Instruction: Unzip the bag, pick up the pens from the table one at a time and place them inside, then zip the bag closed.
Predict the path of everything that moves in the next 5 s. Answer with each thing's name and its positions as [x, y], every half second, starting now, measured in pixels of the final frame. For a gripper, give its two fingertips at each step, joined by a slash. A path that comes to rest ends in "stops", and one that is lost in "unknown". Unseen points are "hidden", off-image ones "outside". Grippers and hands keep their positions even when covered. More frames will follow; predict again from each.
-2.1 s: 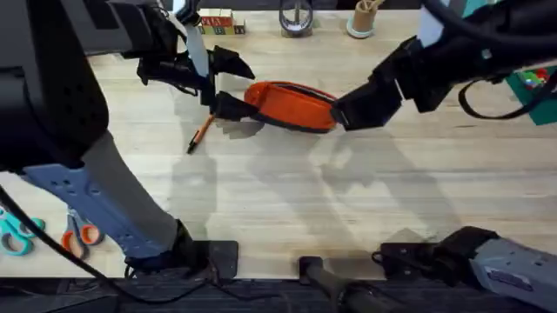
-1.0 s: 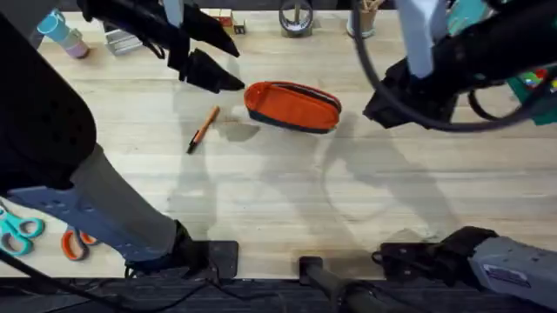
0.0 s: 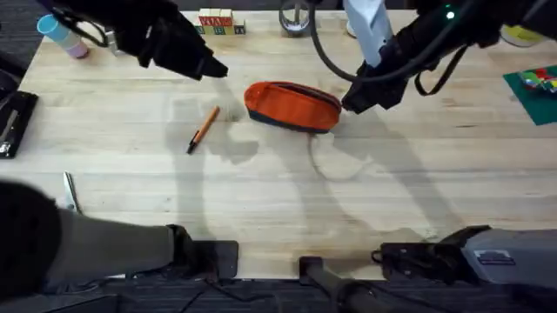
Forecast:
robot's left gripper: [205, 42]/[225, 66] [199, 56]/[227, 94] [194, 61]/[227, 104] [195, 64]/[228, 107] [195, 64]/[228, 107] [193, 65]/[227, 108] [193, 64]/[227, 106] [192, 59]/[227, 101] [170, 77]/[209, 88] [182, 93]/[219, 102] [191, 108]/[224, 117]
robot's right gripper: [343, 103]/[343, 102] [342, 96]/[342, 96] [332, 104]/[332, 104] [317, 109]/[317, 109] [309, 123]/[320, 100] [309, 116]/[322, 92] [316, 96]/[332, 64] [348, 103]/[367, 68] [363, 103]/[384, 64] stops

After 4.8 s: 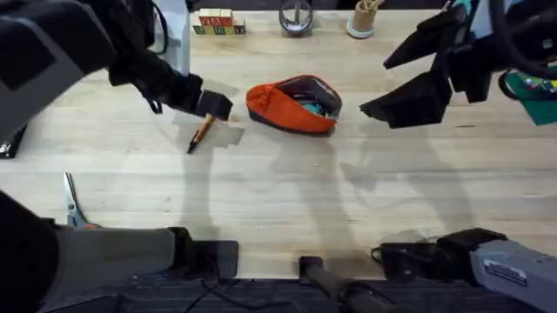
orange pen with black tip: [204, 130] [204, 130] [204, 130] [203, 132] [194, 94] [226, 55] [265, 38] [302, 26] [311, 45] [308, 62] [306, 78]
robot's left gripper: [188, 105]/[222, 114] [188, 111]/[221, 121] [208, 122]/[209, 123] [208, 124]/[208, 124] [199, 87]/[199, 87] [231, 44]/[232, 44] [283, 27]/[283, 27] [308, 23]/[308, 23] [316, 42]/[316, 42] [321, 59]/[321, 59] [318, 72]/[318, 72]

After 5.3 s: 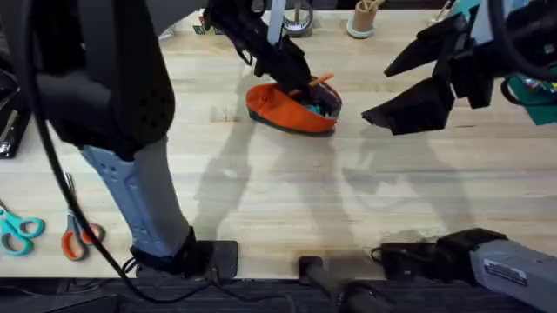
robot's left gripper: [312, 84]/[312, 84] [312, 80]/[311, 92] [313, 69]/[315, 94] [297, 37]/[310, 62] [263, 30]/[288, 54] [229, 36]/[257, 55] [189, 63]/[221, 79] [195, 85]/[221, 98] [185, 82]/[212, 99] [197, 63]/[212, 92] [192, 54]/[207, 84]
robot's right gripper: [365, 110]/[386, 72] [365, 110]/[386, 72] [365, 110]/[386, 72] [365, 110]/[386, 72] [365, 110]/[386, 72] [365, 110]/[386, 72] [364, 110]/[384, 73] [361, 110]/[382, 74] [361, 110]/[382, 75] [353, 109]/[368, 75] [347, 106]/[354, 74]

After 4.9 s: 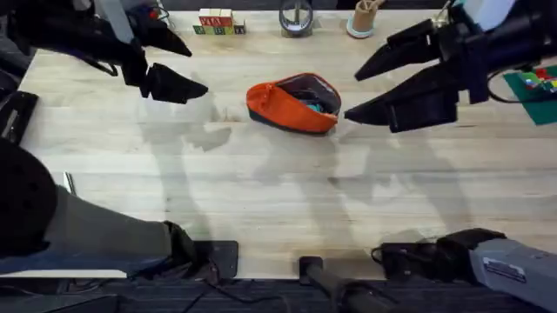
robot's right gripper: [349, 108]/[358, 75] [331, 86]/[348, 68] [284, 80]/[329, 68] [265, 96]/[315, 92] [255, 118]/[300, 114] [242, 104]/[290, 105] [243, 107]/[287, 107] [241, 105]/[283, 106] [241, 97]/[283, 99] [243, 96]/[281, 98] [249, 95]/[282, 98]

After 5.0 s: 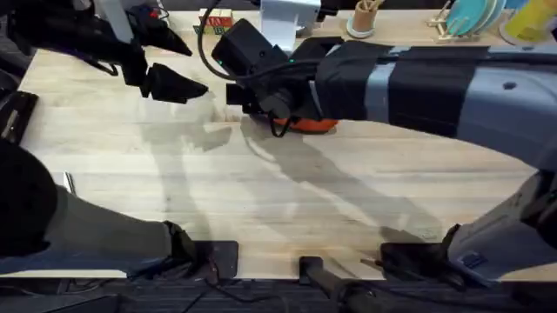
robot's left gripper: [192, 53]/[207, 84] [192, 53]/[207, 84] [192, 53]/[207, 84] [192, 53]/[207, 84] [192, 53]/[207, 84] [193, 51]/[208, 82] [210, 49]/[219, 81] [235, 59]/[240, 89] [256, 71]/[257, 100] [263, 75]/[263, 104] [264, 90]/[264, 90]
robot's right gripper: [249, 95]/[282, 98] [263, 97]/[278, 98] [271, 98]/[271, 98] [272, 99]/[272, 99] [275, 93]/[275, 93] stops

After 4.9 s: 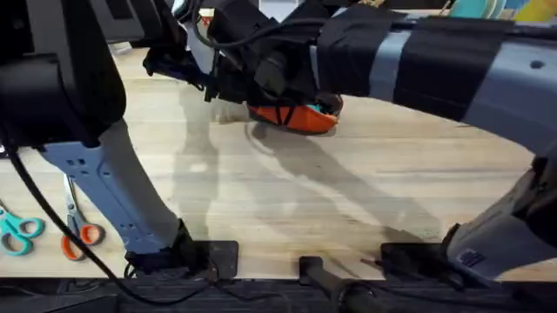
robot's right gripper: [275, 94]/[275, 94] [275, 94]/[276, 94] [282, 99]/[282, 99] [306, 104]/[307, 104] [322, 109]/[322, 109] [329, 102]/[329, 102] [344, 104]/[344, 104] [354, 115]/[354, 115] [366, 112]/[366, 112] [369, 118]/[369, 118] [368, 122]/[369, 122]

